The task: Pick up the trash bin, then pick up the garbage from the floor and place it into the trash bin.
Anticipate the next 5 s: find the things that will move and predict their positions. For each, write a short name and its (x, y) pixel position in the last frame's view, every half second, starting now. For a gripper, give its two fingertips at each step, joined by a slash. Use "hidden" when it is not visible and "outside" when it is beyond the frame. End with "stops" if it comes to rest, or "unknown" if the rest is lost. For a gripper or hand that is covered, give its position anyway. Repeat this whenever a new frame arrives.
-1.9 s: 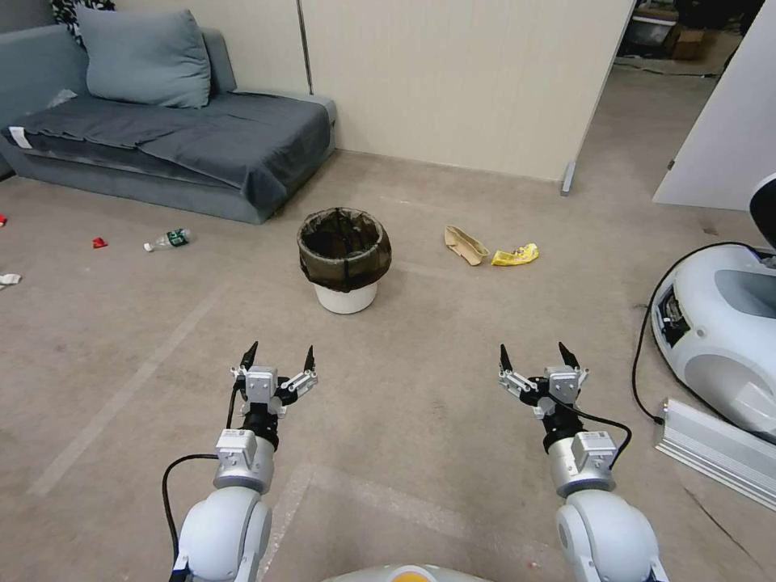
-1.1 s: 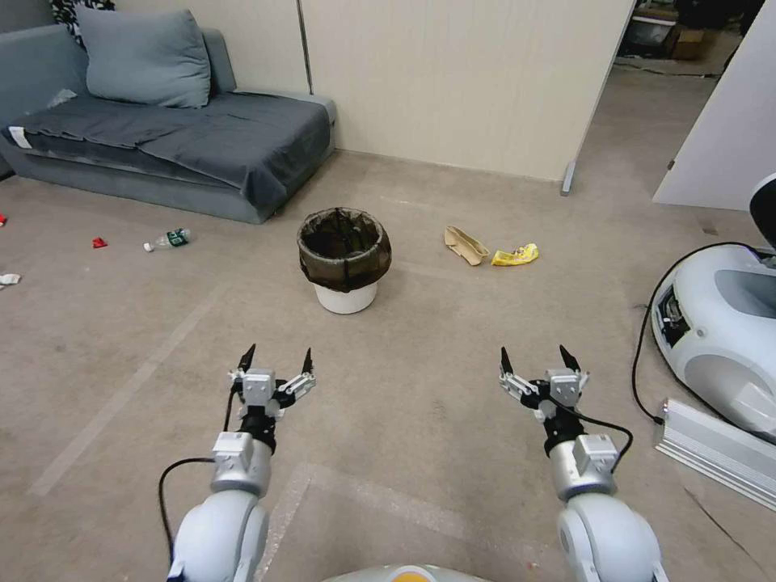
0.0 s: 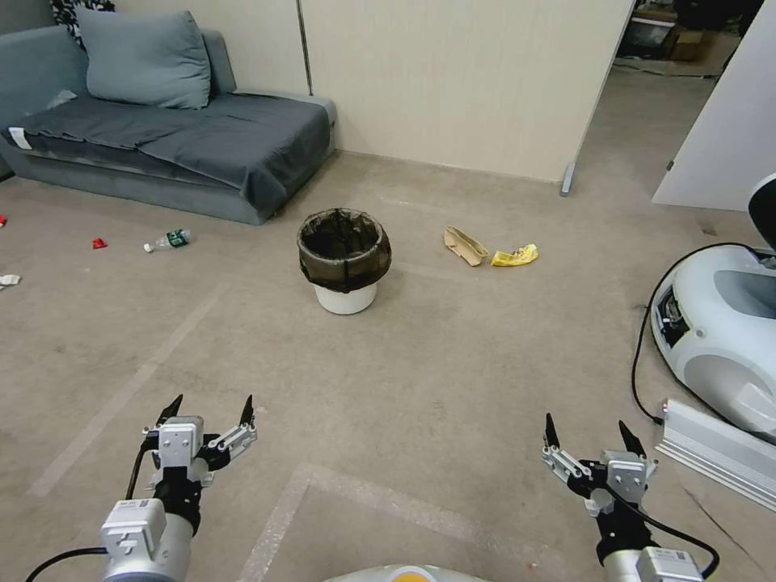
white trash bin with black liner: (344, 259) (342, 269) (336, 301) (329, 339) (321, 392) (316, 429) stops
yellow snack wrapper: (515, 256) (518, 264) (528, 290) (541, 321) (558, 361) (569, 389) stops
brown paper bag: (466, 246) (467, 254) (472, 278) (480, 307) (490, 346) (498, 373) stops
robot's left gripper: (180, 398)/(250, 397) (184, 399)/(253, 398) (185, 400)/(254, 399) (185, 400)/(254, 399) (184, 400)/(253, 399) (191, 404)/(258, 404) (212, 430)/(272, 432) (225, 424)/(281, 425) (222, 420)/(277, 416) (230, 423)/(265, 419) (245, 423)/(252, 422)
robot's right gripper: (619, 423)/(549, 416) (619, 423)/(549, 416) (618, 424)/(547, 417) (616, 425)/(546, 419) (613, 428)/(544, 421) (617, 431)/(548, 421) (621, 440)/(552, 428) (626, 450)/(556, 436) (622, 456)/(553, 442) stops

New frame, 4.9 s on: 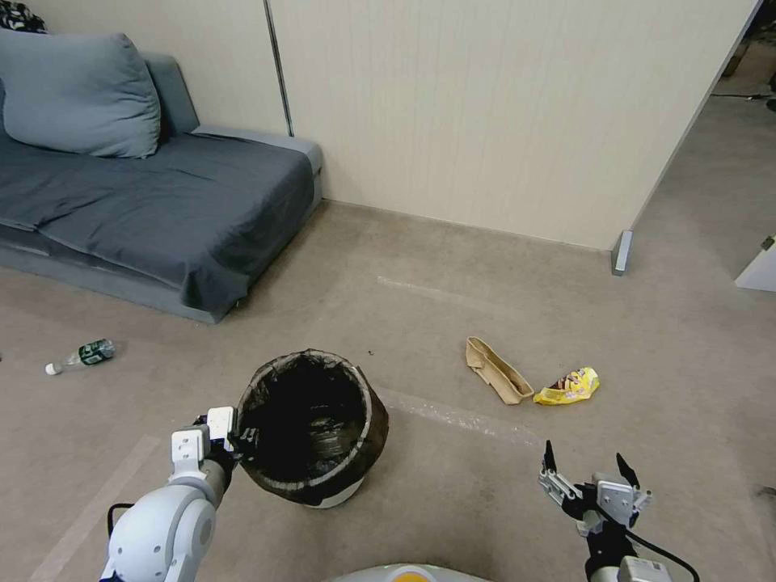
white trash bin with black liner: (313, 428) (310, 430) (311, 417) (311, 404) (312, 394) (314, 395) (312, 397) stops
yellow snack wrapper: (567, 387) (567, 387) (567, 387) (567, 387) (567, 387) (567, 387) (564, 386) (546, 378) (527, 371) (517, 369) (518, 377)
brown paper bag: (497, 371) (497, 371) (497, 371) (497, 371) (497, 371) (497, 371) (495, 370) (477, 366) (460, 362) (450, 363) (451, 371)
robot's left gripper: (243, 424)/(254, 422) (244, 422)/(248, 422) (244, 368)/(245, 368) (243, 359)/(244, 359) (243, 363)/(243, 363) (244, 365)/(245, 365) (242, 365)/(243, 365) stops
robot's right gripper: (617, 456)/(549, 443) (617, 456)/(549, 443) (635, 446)/(563, 431) (643, 437)/(570, 422) (642, 436)/(570, 420) (640, 436)/(568, 420) (639, 438)/(567, 422) (637, 440)/(565, 425) stops

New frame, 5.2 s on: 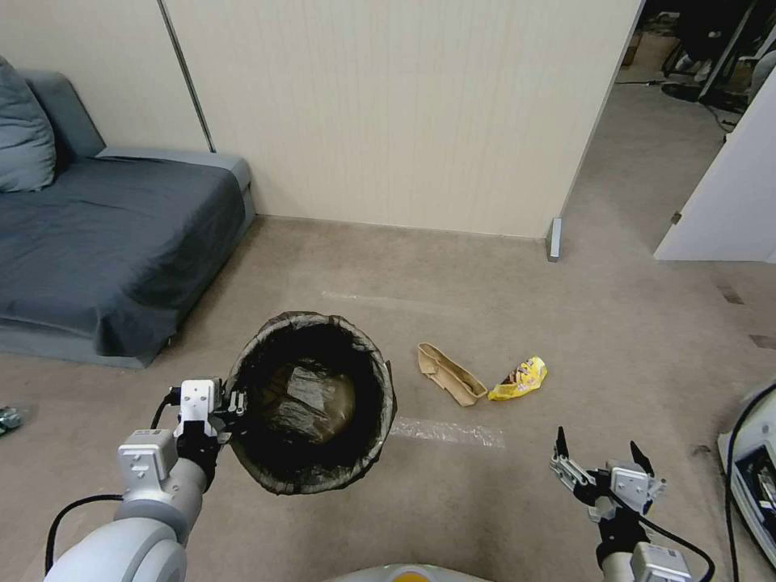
white trash bin with black liner: (312, 403) (311, 403) (309, 404) (308, 412) (307, 417) (304, 416) (303, 415) (304, 414) (304, 414) (306, 414) (311, 414)
yellow snack wrapper: (519, 380) (520, 384) (521, 389) (521, 390) (521, 390) (521, 390) (521, 390) (521, 389) (527, 383) (528, 350) (514, 278)
robot's right gripper: (631, 444)/(561, 429) (628, 450)/(559, 435) (605, 417)/(546, 403) (565, 386)/(520, 370) (559, 391)/(519, 370) (553, 398)/(515, 376) (541, 407)/(505, 385) (530, 404)/(508, 390) (522, 397)/(519, 395) (542, 341)/(542, 341) (520, 277)/(519, 277)

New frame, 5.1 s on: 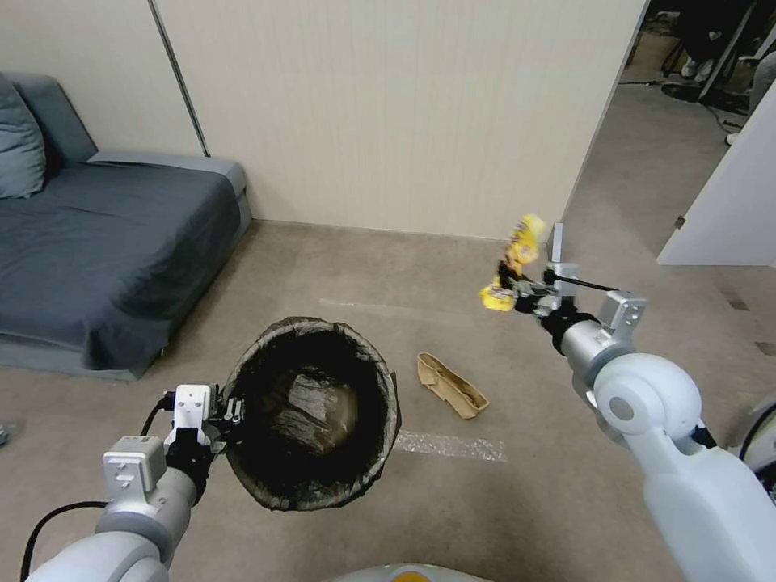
yellow snack wrapper: (512, 263) (388, 287) (309, 353) (281, 394) (278, 413) (298, 417) (310, 412) stops
robot's right gripper: (510, 271)/(510, 271) (375, 300)/(375, 301) (301, 361)/(301, 361) (291, 407)/(285, 412) (294, 395)/(259, 426) (311, 322)/(251, 367) (421, 226)/(369, 248) (489, 353)/(447, 370) (501, 408)/(462, 424) (488, 417)/(457, 431) (464, 417)/(457, 420)

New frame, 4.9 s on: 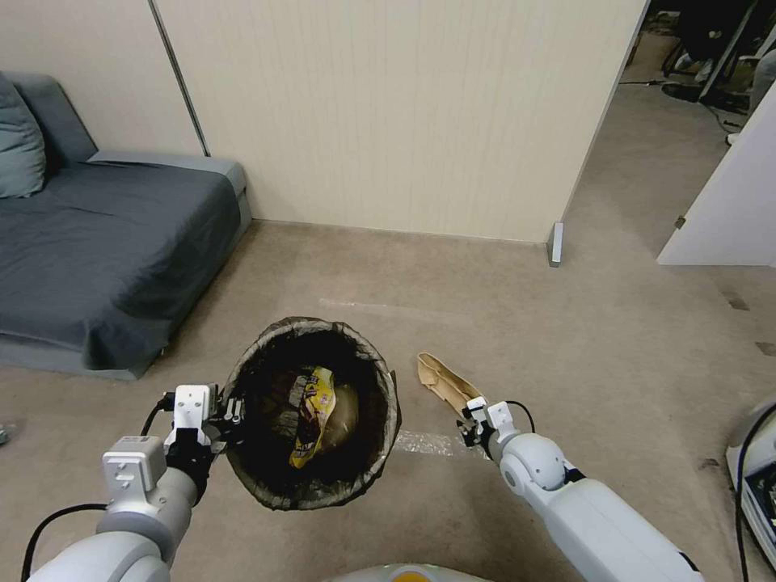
brown paper bag: (451, 386) (451, 386) (451, 386) (451, 386) (451, 386) (450, 386) (447, 387) (447, 387) (457, 367) (475, 286) (404, 287)
robot's right gripper: (469, 417)/(458, 422) (461, 407)/(461, 407) (484, 372)/(479, 373) (488, 366)/(463, 375) (463, 372)/(427, 385) (469, 376)/(433, 387) (464, 383)/(440, 390) (458, 386)/(453, 388) (464, 369)/(463, 369) (482, 283)/(482, 283) (408, 295)/(408, 295)

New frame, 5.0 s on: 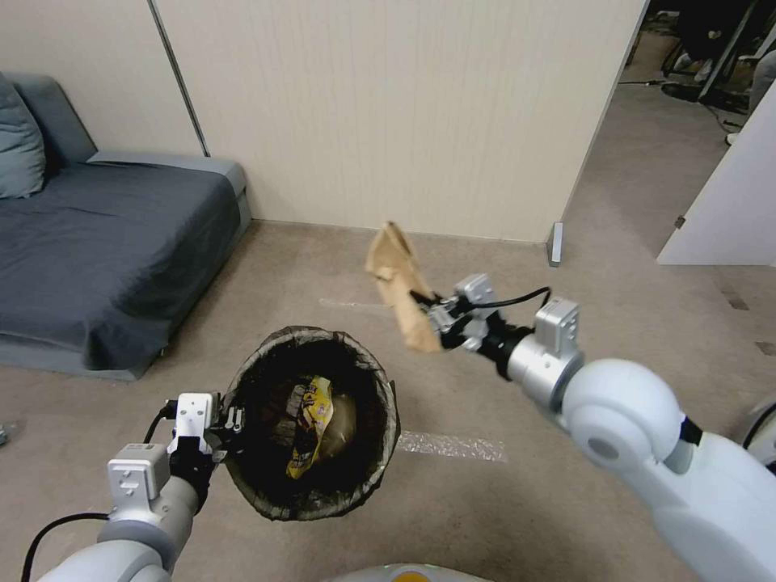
brown paper bag: (404, 287) (323, 348) (295, 382) (299, 407) (305, 414) stops
robot's right gripper: (408, 295)/(408, 295) (326, 362)/(326, 362) (311, 385)/(307, 389) (326, 371)/(299, 396) (353, 317)/(300, 359) (524, 291)/(466, 313) (611, 351)/(546, 356) (610, 351)/(546, 354) (602, 352)/(539, 355) (599, 355)/(536, 358) (593, 356)/(532, 358)

